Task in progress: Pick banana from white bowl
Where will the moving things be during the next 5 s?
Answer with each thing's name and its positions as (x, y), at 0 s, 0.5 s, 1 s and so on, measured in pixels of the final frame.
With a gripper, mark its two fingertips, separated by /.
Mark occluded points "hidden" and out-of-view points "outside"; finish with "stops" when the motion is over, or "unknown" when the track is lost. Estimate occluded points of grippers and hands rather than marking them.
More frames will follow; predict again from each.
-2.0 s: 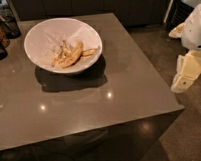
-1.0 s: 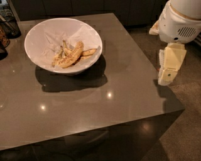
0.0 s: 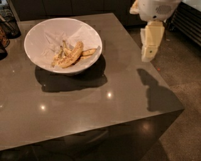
robot gripper with yellow fingers: (146, 60)/(131, 12) (142, 58)/(129, 9) (134, 53)/(122, 5) (127, 52)/(115, 5) (121, 50)/(109, 6) (113, 49)/(101, 6) (106, 47)/(90, 5) (103, 45)/(85, 4) (95, 44)/(73, 6) (90, 48)/(73, 17) (86, 53)/(72, 25)

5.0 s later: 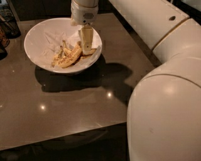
spotted yellow banana: (72, 56) (72, 56) (72, 56) (72, 56) (72, 56) (72, 56) (72, 56) (71, 56) (71, 54) (72, 52) (73, 50)
robot gripper with yellow fingers: (86, 53)/(72, 25) (82, 55)/(69, 28) (79, 56)/(67, 32) (77, 59)/(64, 35) (74, 61)/(63, 39) (74, 63)/(63, 42) (75, 65)/(64, 44) (73, 64)/(66, 54) (72, 63)/(67, 54) (72, 60)/(68, 51) (73, 58)/(68, 49)

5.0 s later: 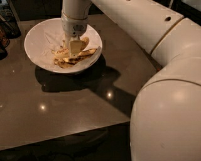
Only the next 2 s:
spotted yellow banana: (73, 50) (74, 50) (76, 50) (75, 50) (78, 53)
robot gripper with yellow fingers: (73, 58)/(68, 49) (74, 58)/(70, 49) (74, 59)/(71, 50) (73, 60)/(70, 50) (76, 63)/(73, 53)

